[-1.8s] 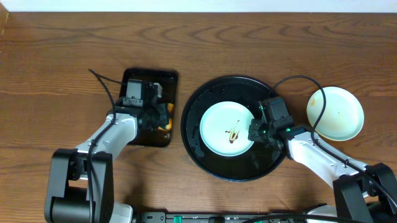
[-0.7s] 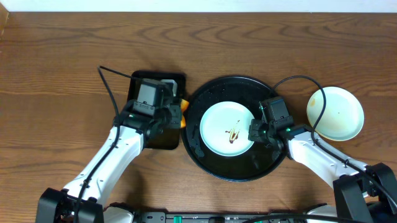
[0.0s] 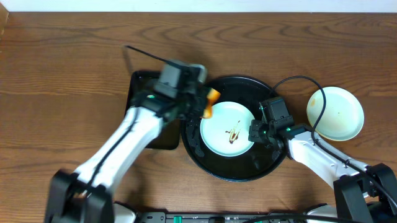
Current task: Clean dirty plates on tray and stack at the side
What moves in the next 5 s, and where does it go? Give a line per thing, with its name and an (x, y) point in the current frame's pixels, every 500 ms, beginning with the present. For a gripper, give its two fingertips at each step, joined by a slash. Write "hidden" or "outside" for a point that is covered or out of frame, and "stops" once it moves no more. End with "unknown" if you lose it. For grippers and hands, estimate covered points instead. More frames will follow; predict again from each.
orange and green sponge: (207, 103) (227, 121) (236, 131) (226, 127) (222, 136) (229, 139) (236, 141) (218, 126) (201, 117) (179, 113) (160, 111)
pale green plate: (228, 129) (228, 129) (228, 129) (228, 129) (228, 129) (228, 129) (228, 130) (228, 130) (229, 130) (229, 129) (235, 123)
robot's left gripper: (208, 102)/(209, 102) (236, 126)/(237, 126) (241, 132)/(242, 132) (221, 122)/(222, 122) (217, 137)/(218, 137) (218, 112)/(219, 112) (234, 138)/(235, 138) (209, 118)/(210, 118) (202, 116)/(203, 116) (159, 103)/(160, 103) (159, 110)/(160, 110)

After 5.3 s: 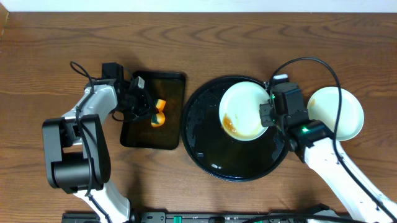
pale green plate: (246, 111) (247, 110) (248, 110) (249, 110) (250, 110) (248, 111) (246, 111) (249, 105) (250, 101) (244, 95) (258, 93)
robot's left gripper: (155, 113)/(157, 112) (160, 112)/(161, 112) (151, 114)/(153, 113) (145, 109)/(149, 108) (151, 116)/(153, 116) (143, 118)/(159, 116) (139, 115)/(159, 113) stops
robot's right gripper: (271, 101)/(271, 101) (278, 97)/(278, 97) (285, 110)/(289, 110) (277, 121)/(282, 122) (273, 122)/(278, 123) (272, 123)/(275, 124) (271, 115)/(271, 115) (279, 98)/(279, 98) (275, 90)/(275, 90) (264, 84)/(264, 84) (278, 84)/(278, 84)

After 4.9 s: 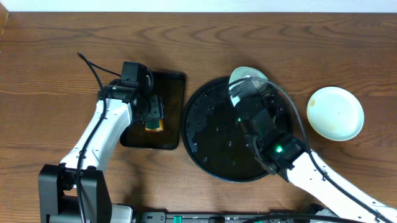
pale green plate: (249, 95) (292, 87) (327, 96) (330, 105) (334, 111) (336, 113) stops
robot's left gripper: (140, 115)/(159, 112) (140, 115)/(159, 112) (140, 115)/(159, 112) (140, 115)/(160, 112) (135, 118)/(159, 115) (125, 121)/(151, 116) (117, 135)/(145, 132) stops
robot's right gripper: (271, 84)/(271, 84) (324, 83)/(324, 83) (367, 103)/(367, 103) (360, 103)/(368, 108) (304, 99)/(317, 101) (293, 116)/(323, 121) (298, 123)/(331, 126) (298, 125)/(331, 127) (302, 125)/(337, 127) (298, 118)/(334, 116) (289, 122)/(327, 117)

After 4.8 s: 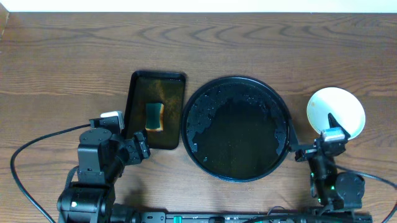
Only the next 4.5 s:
robot's left gripper: (116, 135)/(143, 132) (116, 135)/(143, 132) (116, 136)/(143, 132) (116, 136)/(143, 132) (114, 137)/(142, 133) (112, 140)/(138, 135) (109, 128)/(136, 126) stops
robot's right gripper: (290, 120)/(327, 115) (288, 126)/(324, 122) (286, 129)/(321, 125) stops

